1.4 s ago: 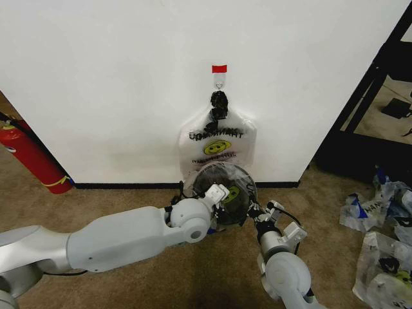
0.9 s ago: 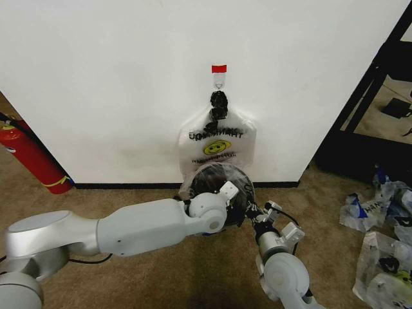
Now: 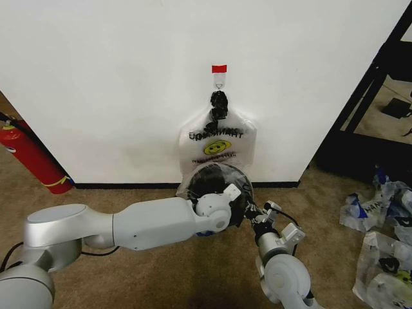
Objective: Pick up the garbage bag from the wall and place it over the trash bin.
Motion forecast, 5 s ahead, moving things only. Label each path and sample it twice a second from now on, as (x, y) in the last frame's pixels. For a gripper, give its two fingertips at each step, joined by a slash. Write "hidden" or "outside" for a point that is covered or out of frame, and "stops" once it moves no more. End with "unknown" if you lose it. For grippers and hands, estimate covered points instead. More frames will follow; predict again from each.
translucent smiley-print garbage bag: (214, 198) (216, 198) (216, 198) (215, 198) (214, 199) (211, 211) (206, 218) stops
round dark trash bin: (216, 198) (217, 198) (217, 198) (216, 200) (214, 201) (212, 214) (209, 220) stops
robot's left gripper: (224, 200)/(224, 200) (227, 201)/(228, 203) (223, 197)/(234, 207) (219, 193)/(236, 208) (217, 185)/(237, 200) (181, 166)/(206, 176) (145, 174)/(172, 176) (150, 176)/(178, 179) (133, 173)/(160, 171) (119, 198)/(149, 197) (127, 204)/(156, 204)
robot's right gripper: (248, 198)/(248, 197) (249, 197)/(249, 197) (249, 198)/(249, 198) (249, 198)/(249, 198) (249, 198)/(249, 198) (242, 212)/(242, 212) (238, 219)/(236, 218) (245, 217)/(234, 209) (304, 206)/(277, 200) (329, 216)/(294, 212) (335, 214)/(297, 207)

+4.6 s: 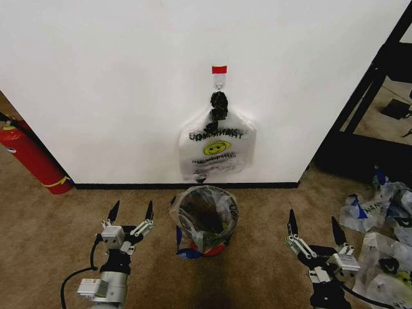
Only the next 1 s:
robot's left gripper: (120, 203)/(150, 202) (128, 205)/(157, 205) (134, 203)/(163, 204)

